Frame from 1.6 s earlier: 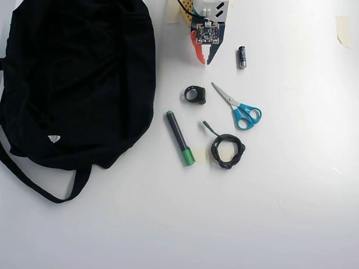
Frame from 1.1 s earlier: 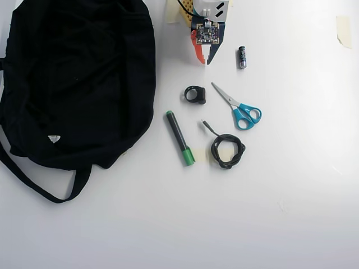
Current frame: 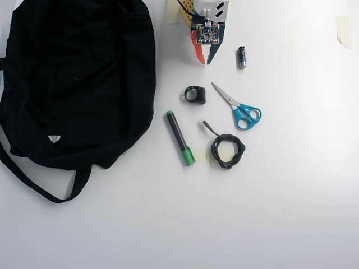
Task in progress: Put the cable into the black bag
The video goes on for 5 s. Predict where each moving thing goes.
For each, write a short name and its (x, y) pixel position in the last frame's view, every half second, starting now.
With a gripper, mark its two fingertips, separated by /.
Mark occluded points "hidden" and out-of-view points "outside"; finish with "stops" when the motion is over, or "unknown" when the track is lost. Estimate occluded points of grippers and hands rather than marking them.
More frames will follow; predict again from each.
gripper: (208, 63)/(208, 63) (208, 63)/(208, 63) (208, 64)/(208, 64) (229, 90)/(229, 90) (240, 130)/(239, 130) (241, 158)/(241, 158) (237, 159)/(237, 159) (236, 153)/(236, 153) (232, 109)/(232, 109) (227, 92)/(227, 92) (228, 94)/(228, 94)

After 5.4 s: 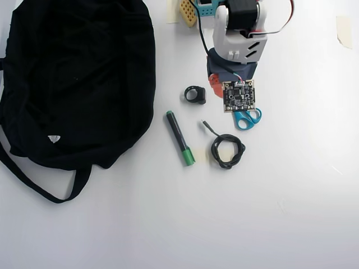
gripper: (227, 103)/(227, 103) (229, 124)/(229, 124) (229, 135)/(229, 135) (228, 139)/(228, 140) (226, 142)/(226, 142) (225, 143)/(217, 147) (226, 147)/(216, 153) (226, 149)/(216, 154) (225, 147)/(215, 153) (224, 147)/(214, 153) (224, 147)/(223, 148)

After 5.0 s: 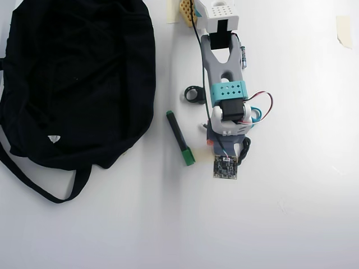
coiled black cable: (231, 147) (231, 147) (231, 148) (233, 147) (235, 138) (236, 128) (234, 111) (212, 99) (190, 88) (150, 75) (110, 57)
gripper: (224, 147)/(223, 148) (224, 147)/(223, 148) (224, 147)/(223, 148) (226, 147)/(225, 148) (227, 141)/(226, 142) (228, 132)/(226, 133) (225, 115)/(224, 116) (211, 98)/(209, 99) (187, 87)/(185, 88) (142, 71)/(140, 71) (89, 50)/(87, 48)

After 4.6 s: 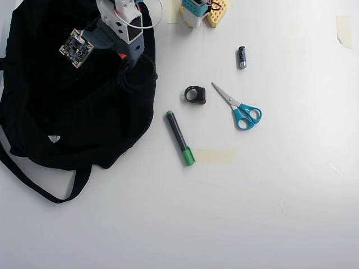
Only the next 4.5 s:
coiled black cable: (137, 71) (100, 51) (83, 44) (87, 50) (89, 53) stops
gripper: (128, 69)/(127, 69) (81, 41)/(80, 40) (80, 45)/(72, 38) (135, 49)/(134, 49) (207, 52)/(207, 52) (214, 62)/(214, 62) (209, 64)/(209, 64) stops

